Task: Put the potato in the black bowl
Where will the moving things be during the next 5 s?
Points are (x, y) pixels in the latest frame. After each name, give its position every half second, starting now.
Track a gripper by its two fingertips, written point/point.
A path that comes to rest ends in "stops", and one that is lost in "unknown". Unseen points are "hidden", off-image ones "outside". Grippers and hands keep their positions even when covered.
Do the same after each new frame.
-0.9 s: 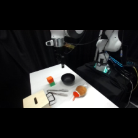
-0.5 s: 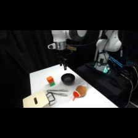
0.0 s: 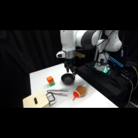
brown potato plush with red hat: (80, 91) (80, 91) (80, 91) (80, 92) (80, 92) (79, 93) (77, 93) (73, 89) (67, 77) (65, 73) (67, 75)
black two-finger gripper: (68, 72)/(74, 77) (74, 77)/(81, 82) (77, 81)/(85, 86) (80, 86)/(88, 91) (81, 88)/(87, 93) (79, 88)/(83, 92) (79, 89)/(82, 91) (76, 86)/(78, 89) (69, 76)/(71, 78) (67, 71)/(69, 73) (68, 72)/(70, 74)

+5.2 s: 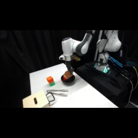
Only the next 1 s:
brown potato plush with red hat: (67, 75) (70, 78) (70, 78)
black two-finger gripper: (69, 72)/(71, 74) (68, 70)/(72, 74) (65, 66)/(68, 71)

